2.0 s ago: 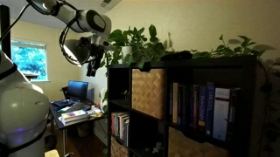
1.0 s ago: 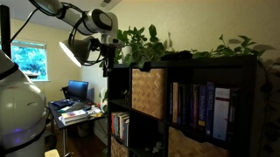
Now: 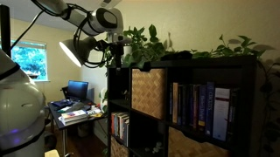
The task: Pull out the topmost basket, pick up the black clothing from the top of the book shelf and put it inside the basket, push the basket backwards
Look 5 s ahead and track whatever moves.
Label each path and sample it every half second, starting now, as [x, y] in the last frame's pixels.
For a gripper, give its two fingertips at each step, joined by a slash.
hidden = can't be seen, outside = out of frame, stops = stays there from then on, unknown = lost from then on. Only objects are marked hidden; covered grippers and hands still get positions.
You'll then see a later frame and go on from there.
gripper: [120, 75]/[119, 75] [127, 79]/[130, 76] [132, 78]/[138, 73] [135, 77]/[141, 71] [140, 78]/[144, 71] [141, 78]/[145, 71] [140, 80]/[144, 72] [138, 79]/[142, 72] [137, 78]/[141, 72] [137, 77]/[141, 72] [138, 74]/[140, 72]

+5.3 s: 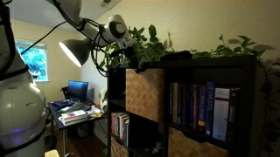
gripper: [138, 73]/[139, 72] [135, 73]/[136, 73] [133, 73]/[135, 72] [130, 71]/[133, 69] [133, 64]/[135, 63] [137, 61]/[137, 61] [141, 60]/[141, 60] [154, 52]/[151, 53] [164, 53]/[158, 52] [170, 56]/[163, 55] [177, 58]/[169, 59]

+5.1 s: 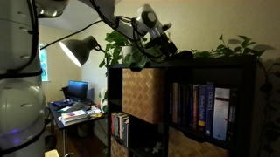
black clothing: [178, 56] [176, 55] [173, 54] [169, 53] [165, 56] [160, 59] [160, 59] stops
gripper: [177, 58]/[170, 59] [177, 59]/[172, 59] [173, 55]/[172, 55] [163, 50]/[162, 50] [150, 55]/[149, 55] [146, 64]/[145, 63] [143, 59]/[139, 58] [146, 52]/[140, 52] [157, 52]/[149, 53] [166, 54]/[158, 55] [173, 56]/[164, 58]

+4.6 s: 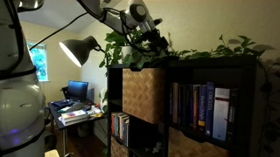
black clothing: [160, 61] [160, 61] [160, 61] [159, 59] [153, 60] [141, 66] [139, 68] stops
gripper: [168, 54]/[159, 56] [174, 57]/[165, 58] [171, 59]/[165, 59] [164, 57]/[163, 57] [156, 57]/[156, 57] [145, 66]/[145, 65] [147, 68]/[144, 67] [151, 60]/[144, 60] [155, 58]/[147, 59] [152, 59]/[144, 61] [142, 57]/[134, 58]

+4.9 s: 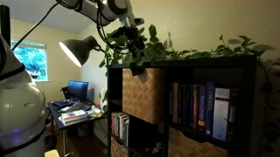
gripper: [143, 56]/[136, 58] [139, 60]/[132, 60] [139, 67]/[135, 66] [141, 70]/[139, 69] [140, 71]/[140, 71] [143, 67]/[142, 67] [148, 70]/[148, 70] [149, 68]/[148, 68] [146, 61]/[143, 61] [136, 64]/[133, 64] [132, 75]/[131, 75]

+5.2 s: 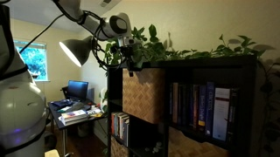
gripper: [132, 77]/[132, 76] [137, 79]/[137, 79] [140, 79]/[140, 79] [143, 79]/[143, 79] [143, 79]/[143, 79] [143, 79]/[143, 79] [144, 79]/[142, 79] [145, 80]/[142, 79] [145, 80]/[141, 79] [142, 74]/[137, 73] [138, 77]/[135, 76]

